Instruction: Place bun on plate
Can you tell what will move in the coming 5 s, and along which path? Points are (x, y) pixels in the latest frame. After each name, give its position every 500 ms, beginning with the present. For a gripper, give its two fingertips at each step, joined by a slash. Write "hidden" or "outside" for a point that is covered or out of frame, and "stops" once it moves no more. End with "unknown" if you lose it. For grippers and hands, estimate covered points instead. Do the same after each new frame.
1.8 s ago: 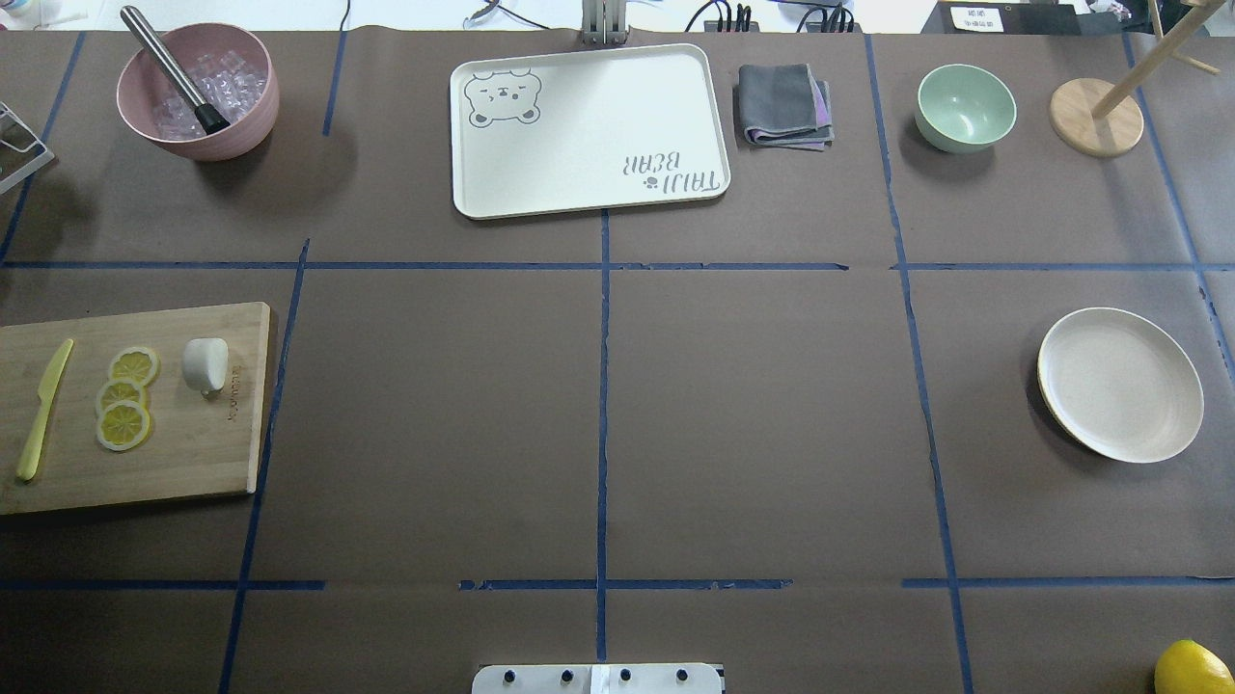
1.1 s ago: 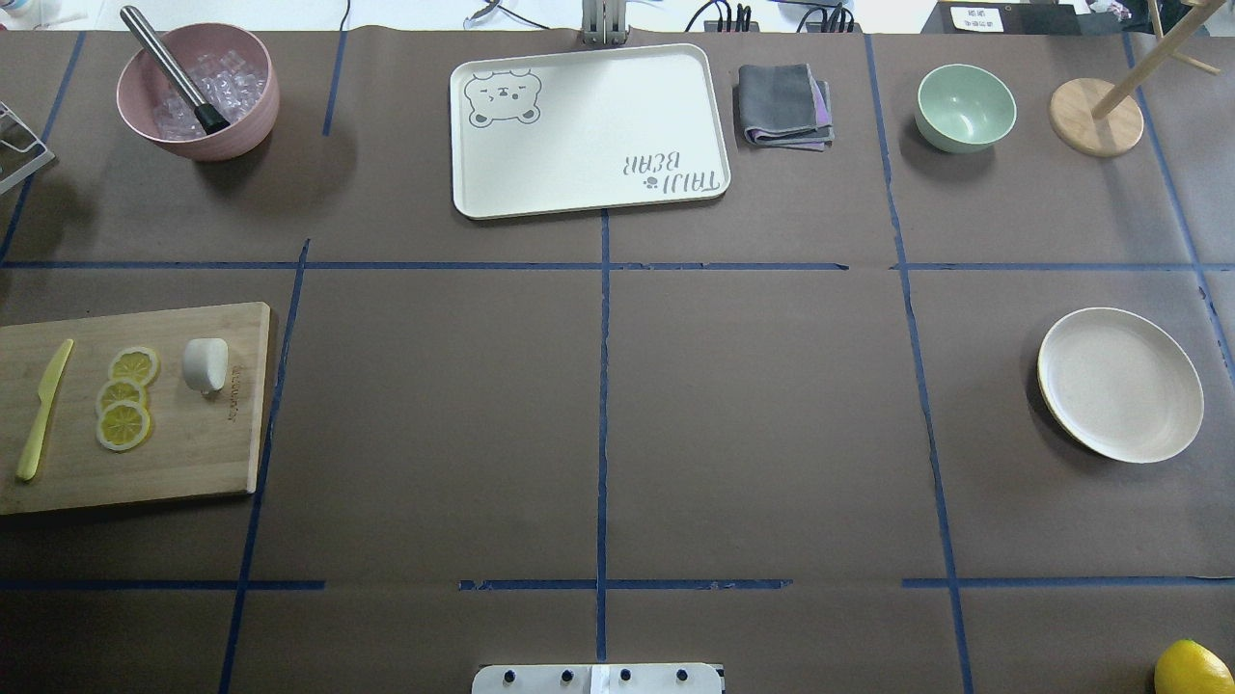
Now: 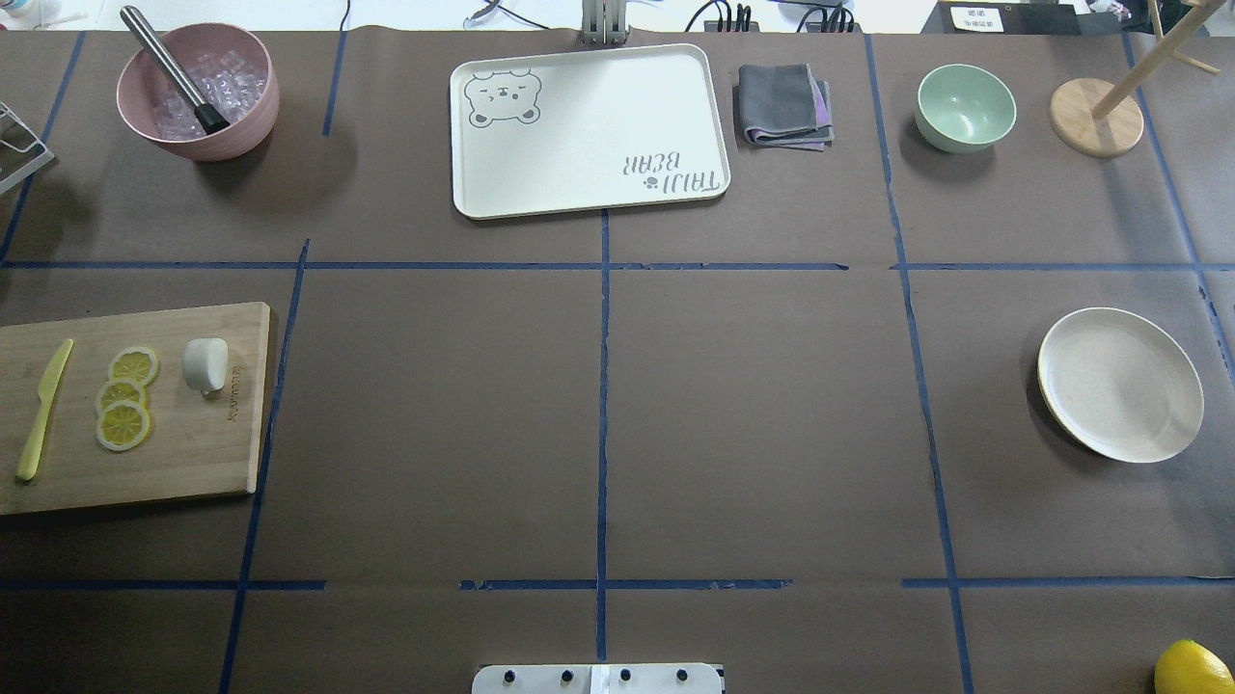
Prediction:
cream round plate: (1119, 384) (1119, 384) (1119, 384) (1119, 384) (1113, 376) (1106, 367) (1080, 353) (960, 308) (840, 263) (694, 305) (608, 352)
robot's right gripper: outside (1198, 368)/outside (1174, 383)/outside (1171, 390)/(1230, 393) (1188, 393)/(1198, 394) (1188, 387)/(1192, 387) (1170, 347)/(1173, 348) (1068, 277)/(1071, 278) (918, 279)/(920, 280) (750, 327)/(753, 328) (686, 373)/(689, 374)

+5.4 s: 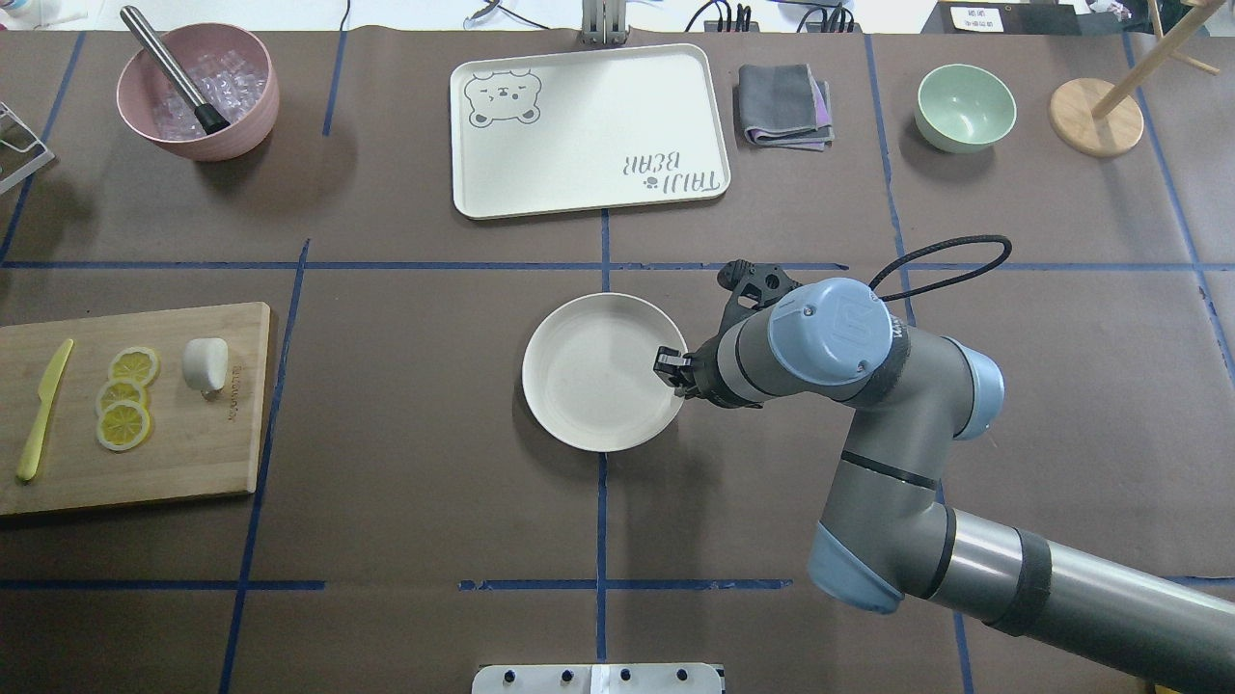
robot's left gripper: outside outside outside outside (5, 343)/(88, 336) (107, 366)/(188, 360) (161, 356)/(235, 352) (166, 368)/(239, 366) (171, 373)/(240, 372) (188, 373)/(229, 372) (200, 366)/(221, 366)
robot's right gripper: (683, 389)/(686, 390) (673, 382)/(696, 390) (685, 334)/(753, 361) (769, 296)/(848, 309) (872, 261)/(953, 262) (1024, 247)/(1106, 240) (1144, 242)/(1227, 232) (1164, 241)/outside (1171, 238)/outside (1174, 237)/outside (1180, 241)/outside

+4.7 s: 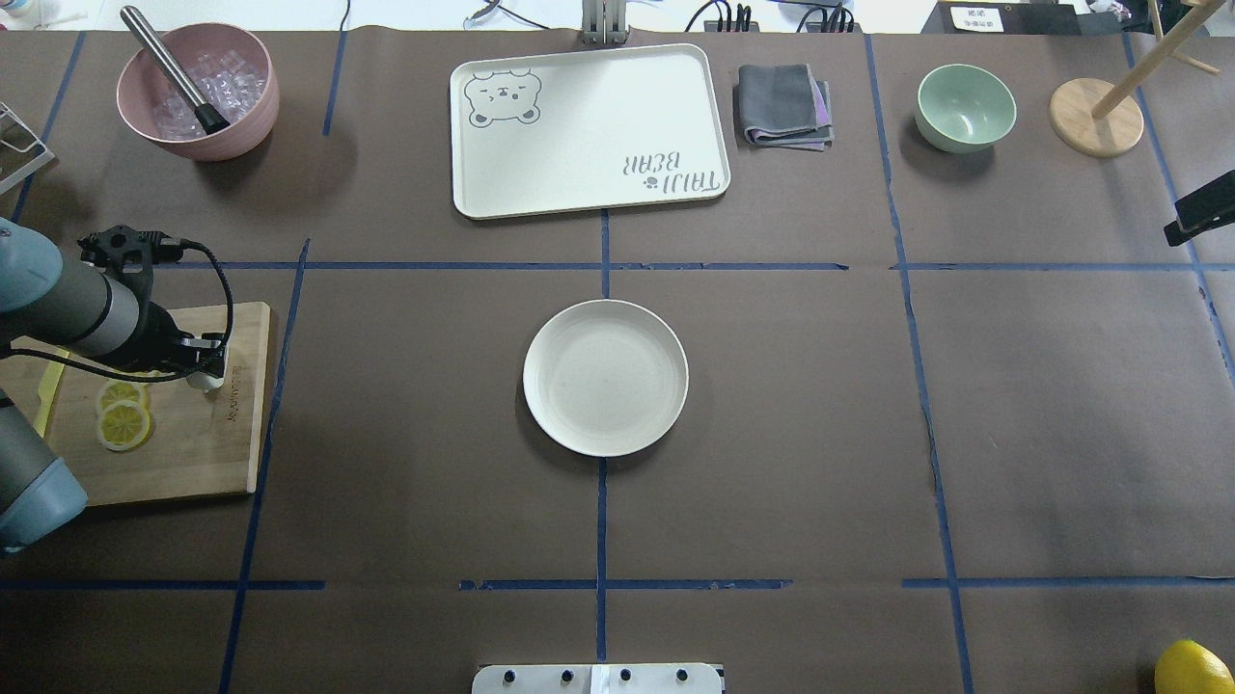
white bun: (205, 362) (215, 354) (330, 347) (454, 344) (561, 356) (595, 365) (606, 371) stops
robot's left gripper: (195, 371)/(222, 370) (208, 361)/(226, 361) (281, 327)/(301, 325) (458, 351)/(477, 348) (562, 362)/(580, 359) (601, 379)/(619, 376) (606, 378)/(625, 376) (597, 380)/(626, 376) (576, 378)/(639, 369) (529, 333)/(606, 325) (374, 299)/(460, 302)
robot's right gripper: (1174, 238)/outside (1191, 243)/outside outside outside outside outside outside stops

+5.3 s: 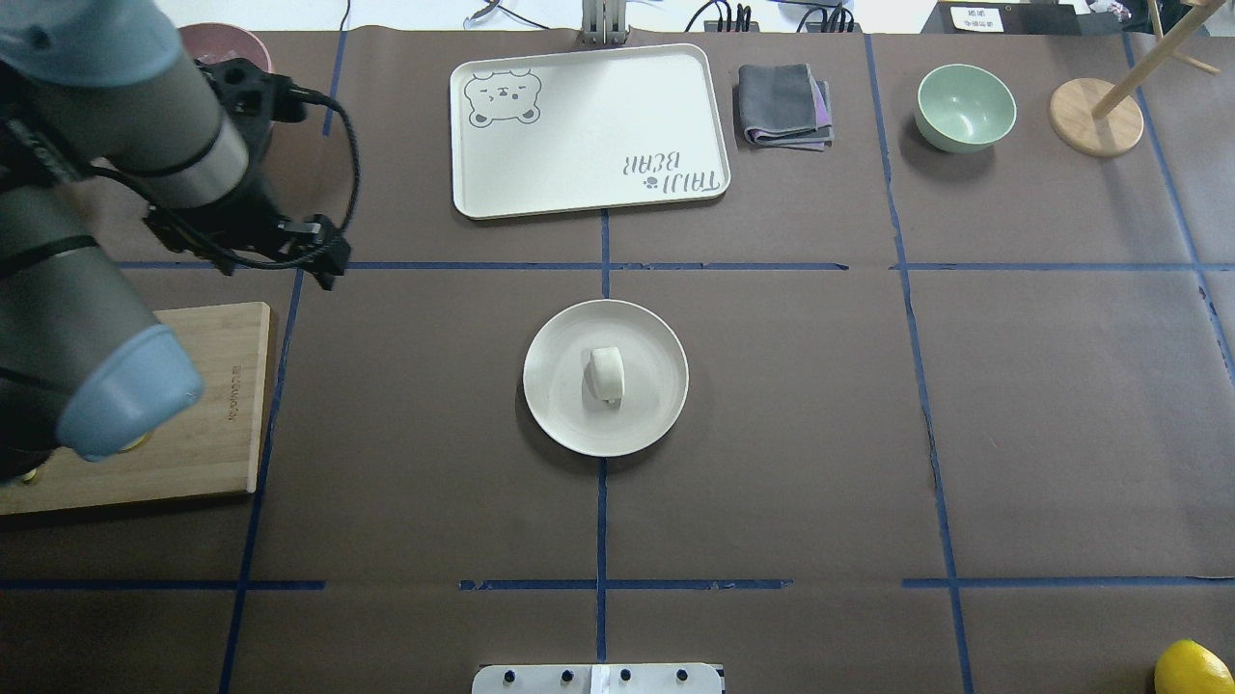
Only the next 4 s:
robot's left gripper: (242, 269)/(333, 282) outside/(77, 247) outside outside outside outside stops

